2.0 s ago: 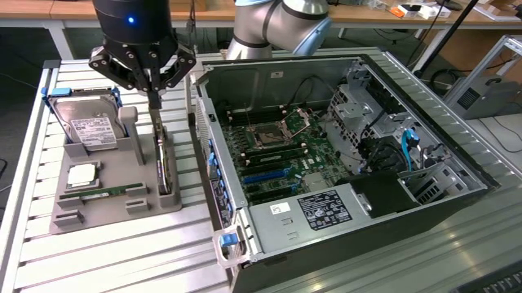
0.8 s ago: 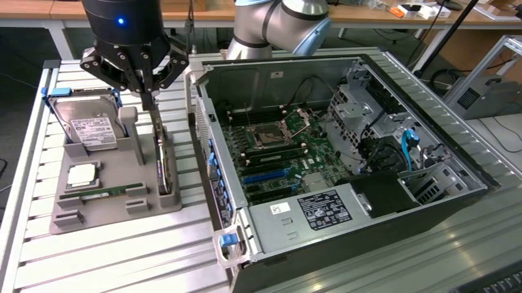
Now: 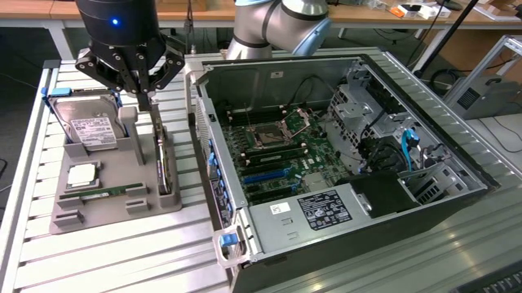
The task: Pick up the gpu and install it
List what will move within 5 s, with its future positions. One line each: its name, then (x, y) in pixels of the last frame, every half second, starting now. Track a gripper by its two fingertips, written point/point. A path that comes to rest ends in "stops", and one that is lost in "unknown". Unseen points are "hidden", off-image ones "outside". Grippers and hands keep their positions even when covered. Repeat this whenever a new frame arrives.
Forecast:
gripper: (145, 107)/(145, 107) (143, 108)/(143, 108) (141, 108)/(141, 108) (139, 108)/(138, 108) (135, 109)/(134, 109) (129, 110)/(128, 110) (124, 111)/(123, 111) (122, 112)/(121, 112) (120, 112)/(119, 112) (117, 113)/(116, 113) (113, 114)/(113, 114)

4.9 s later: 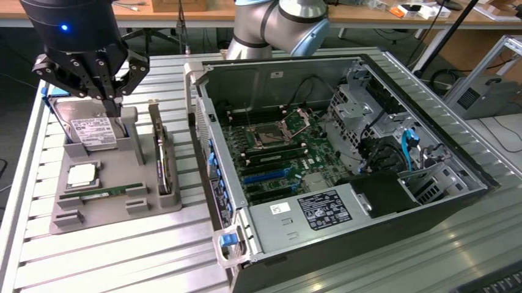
gripper: (114, 113)/(113, 113) (111, 114)/(111, 114) (111, 114)/(110, 114) (111, 114)/(110, 114) (111, 114)/(110, 114) (120, 113)/(101, 115) (127, 112)/(93, 114) (127, 113)/(94, 115) (128, 115)/(95, 118) (129, 119)/(97, 122) (130, 122)/(98, 125)

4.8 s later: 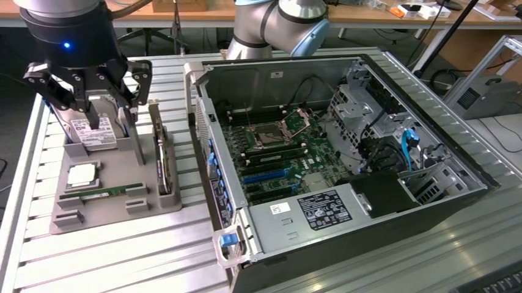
gripper: (130, 121)/(98, 123) (131, 123)/(99, 126) (131, 126)/(100, 128) (132, 129)/(101, 132) (133, 131)/(102, 134) (134, 133)/(103, 135) (136, 134)/(105, 137) (137, 135)/(107, 138) (138, 137)/(108, 140) stops

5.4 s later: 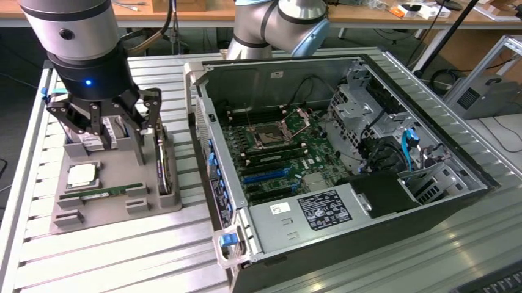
gripper: (140, 140)/(110, 143) (140, 141)/(110, 144) (140, 142)/(111, 145) (140, 143)/(111, 146) (141, 145)/(112, 148) (141, 146)/(112, 149) (141, 147)/(112, 150) (142, 148)/(113, 151) stops

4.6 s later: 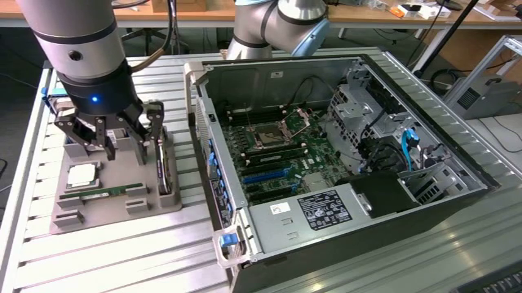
gripper: (142, 151)/(114, 154) (143, 152)/(114, 155) (143, 153)/(115, 156) (144, 154)/(116, 157) (145, 155)/(116, 158) (145, 156)/(117, 159) (145, 157)/(117, 160) (146, 158)/(118, 161) stops

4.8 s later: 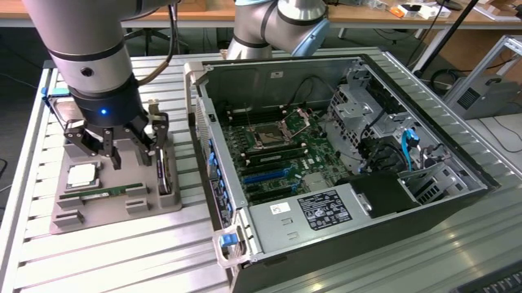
gripper: (148, 160)/(120, 163) (149, 160)/(121, 163) (152, 160)/(125, 163) (154, 160)/(127, 163) (155, 160)/(128, 164) (156, 161)/(129, 164) (158, 161)/(131, 164) (159, 161)/(132, 165) stops

